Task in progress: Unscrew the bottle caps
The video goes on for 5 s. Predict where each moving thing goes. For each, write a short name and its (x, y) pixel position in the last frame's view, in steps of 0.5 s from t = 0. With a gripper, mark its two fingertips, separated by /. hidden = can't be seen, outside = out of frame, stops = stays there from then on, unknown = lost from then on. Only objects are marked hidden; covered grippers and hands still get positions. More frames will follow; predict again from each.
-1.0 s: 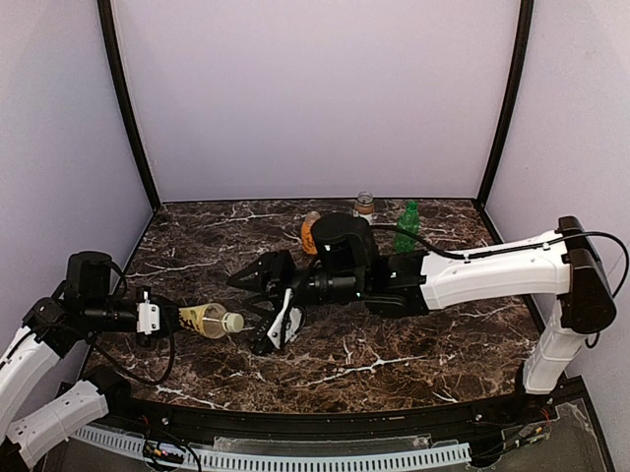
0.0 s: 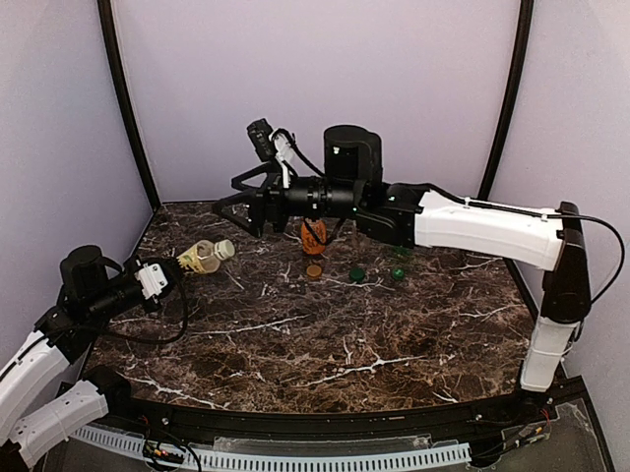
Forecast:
yellow-labelled bottle: (198, 260) (198, 260) (198, 260) (198, 261) (196, 265) (194, 269) (193, 270) (193, 270) (193, 271) (192, 271) (248, 247)
cream bottle cap: (224, 249) (226, 278) (227, 307) (228, 336) stops
robot's left gripper: (179, 259)/(185, 271) (174, 249)/(180, 260) (174, 249)/(181, 260) (188, 265)/(193, 277) (193, 269)/(198, 281) (194, 272)/(198, 283) (194, 272)/(198, 283) (194, 271)/(198, 282) (195, 271)/(198, 282) (195, 270)/(199, 284) (188, 254)/(202, 302)
robot's right gripper: (214, 209)/(233, 185) (216, 237)/(230, 232) (216, 234)/(225, 231) (219, 227)/(234, 215) (206, 252)/(215, 230) (209, 248)/(214, 236) (207, 249)/(215, 229) (203, 250)/(210, 229) (203, 269)/(208, 238) (199, 269)/(201, 249) (205, 262)/(209, 243)

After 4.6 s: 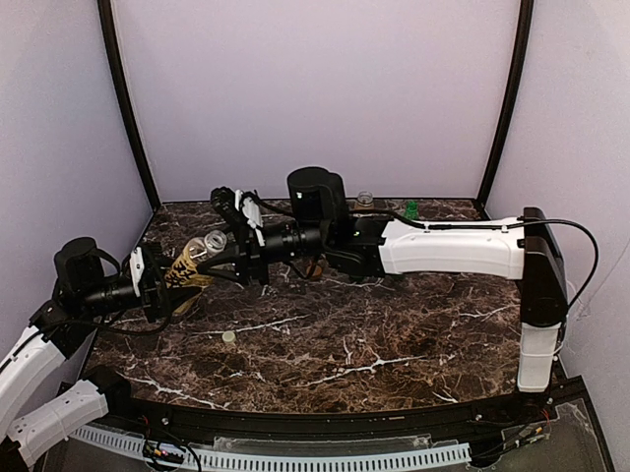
yellow-labelled bottle: (192, 271) (257, 244) (341, 226) (448, 238) (457, 233) (455, 230) stops
robot's left gripper: (194, 266)/(200, 288) (186, 252)/(201, 299) (173, 248)/(197, 288) (168, 262)/(194, 293) (165, 260)/(191, 289) (165, 260)/(191, 289) (165, 260)/(191, 289) (164, 259)/(190, 288) (151, 255)/(181, 277) (126, 258)/(161, 266) (109, 273)/(144, 271)
robot's right gripper: (199, 269)/(200, 249) (211, 257)/(216, 239) (346, 199)/(361, 193) (458, 213)/(473, 214) (456, 206)/(470, 209) (451, 206)/(469, 209) (444, 205)/(475, 209) (446, 182)/(479, 186) (379, 187)/(405, 171) (472, 223)/(507, 226) (504, 263)/(537, 278)

